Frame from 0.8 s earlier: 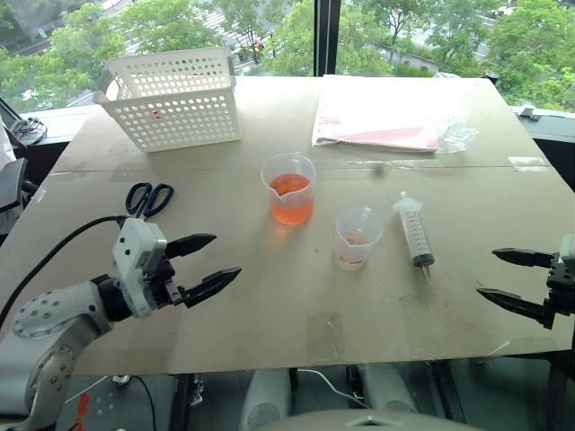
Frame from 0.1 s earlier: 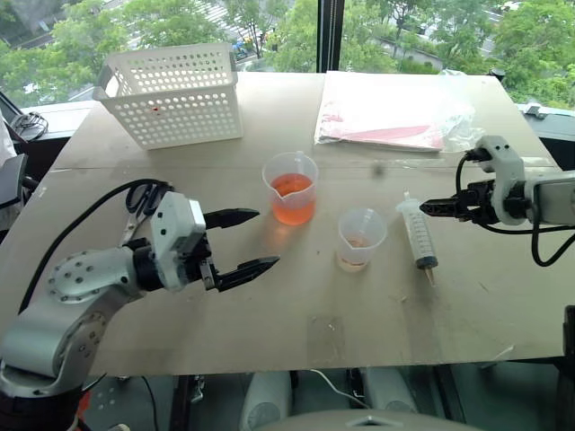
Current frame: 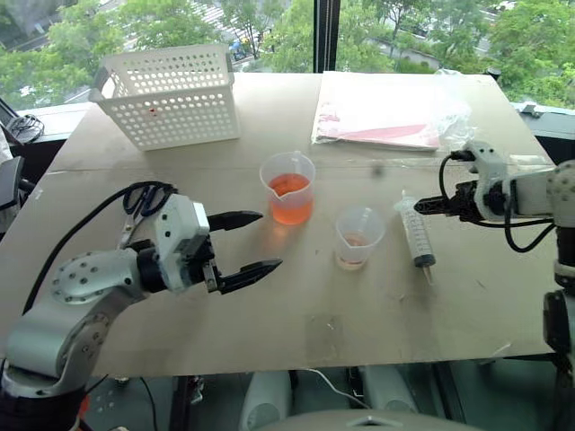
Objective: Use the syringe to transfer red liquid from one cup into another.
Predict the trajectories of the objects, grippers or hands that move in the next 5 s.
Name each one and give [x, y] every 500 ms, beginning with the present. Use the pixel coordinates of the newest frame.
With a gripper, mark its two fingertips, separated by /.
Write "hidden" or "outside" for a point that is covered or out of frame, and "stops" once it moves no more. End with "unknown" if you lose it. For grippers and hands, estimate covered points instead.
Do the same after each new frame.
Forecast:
clear plastic syringe: [416, 233] [417, 234] [410, 214] [325, 123] [279, 113] [272, 149] [266, 158] [269, 155] [271, 152] [272, 150] [273, 142]
left gripper: [263, 215]/[283, 261] [264, 219]/[285, 263] [263, 213]/[286, 257] [198, 175]/[235, 201] [137, 95]/[187, 115] [178, 68]/[220, 99] [223, 74]/[253, 115] [259, 94]/[267, 108] [267, 96]/[271, 102] [268, 91]/[272, 97] [261, 85]/[267, 93]
right gripper: [417, 204]/[413, 207] [399, 206]/[394, 213] [394, 193]/[389, 199] [325, 99]/[306, 107] [285, 87]/[261, 101] [274, 122]/[252, 140] [267, 131]/[245, 150] [272, 130]/[252, 149] [276, 130]/[255, 149] [277, 132]/[257, 150] [279, 127]/[257, 144]

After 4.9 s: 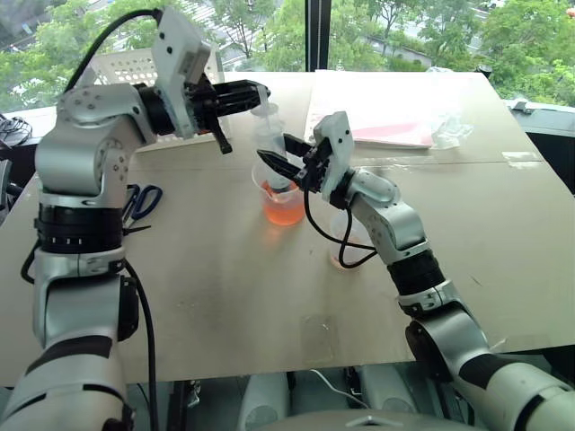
clear plastic syringe: [272, 148] [277, 117] [295, 86] [351, 103] [364, 163] [355, 178] [350, 184] [351, 186] [359, 174] [420, 160] [437, 205]
left gripper: [267, 87]/[270, 93] [235, 76]/[253, 92] [225, 86]/[250, 113] [275, 157]/[289, 191] [294, 146]/[312, 182] [323, 97]/[344, 135] [349, 102]/[362, 128] [362, 126]/[365, 133] [365, 110]/[368, 124] [313, 124]/[327, 152] [273, 179]/[294, 213]
right gripper: [278, 133]/[256, 151] [283, 102]/[260, 116] [304, 71]/[279, 80] [362, 83]/[338, 94] [370, 144]/[349, 161] [360, 161]/[340, 179] [356, 163]/[335, 182] [357, 163]/[336, 184] [365, 145]/[342, 169] [428, 131]/[404, 149] [431, 184]/[418, 193]

